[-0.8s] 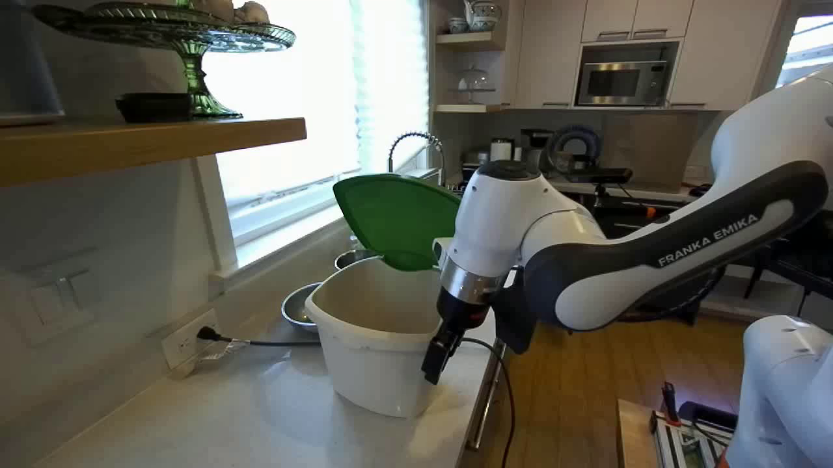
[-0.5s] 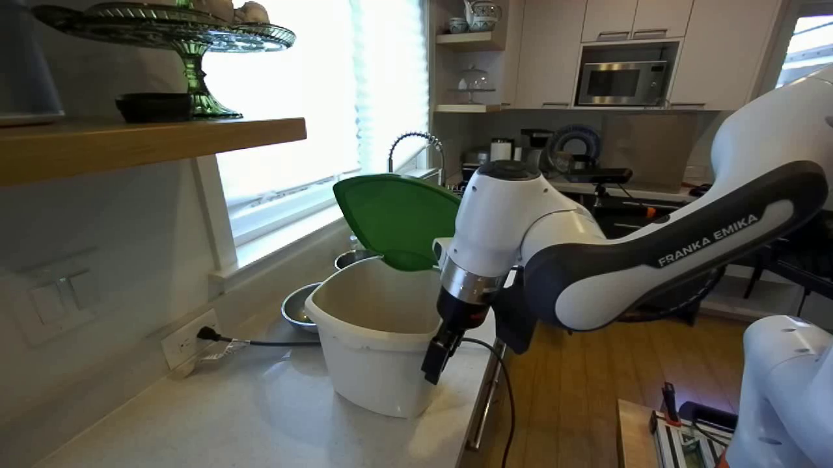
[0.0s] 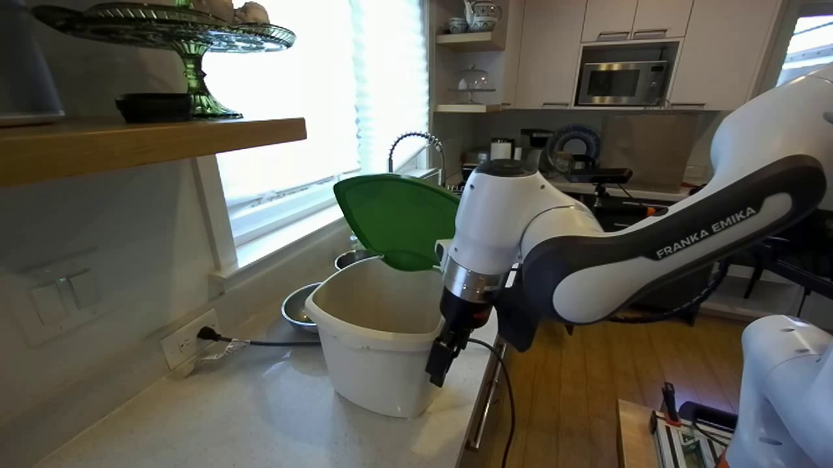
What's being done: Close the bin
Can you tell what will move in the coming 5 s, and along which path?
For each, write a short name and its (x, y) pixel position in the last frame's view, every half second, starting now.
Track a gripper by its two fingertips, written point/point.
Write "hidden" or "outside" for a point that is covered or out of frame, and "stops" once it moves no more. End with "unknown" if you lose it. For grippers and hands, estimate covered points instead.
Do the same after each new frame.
green bin lid: (402, 221) (402, 221) (402, 221) (402, 221) (402, 221) (402, 221) (402, 221) (402, 221) (402, 221) (380, 296) (379, 304)
gripper: (458, 346)/(437, 381) (479, 333)/(457, 368) (480, 279)/(456, 309) (476, 218)/(450, 242) (475, 214)/(449, 237) (474, 182)/(457, 207) (471, 171)/(458, 193) (459, 177)/(443, 195) (444, 185)/(426, 199) (435, 198)/(420, 212) (436, 203)/(421, 218)

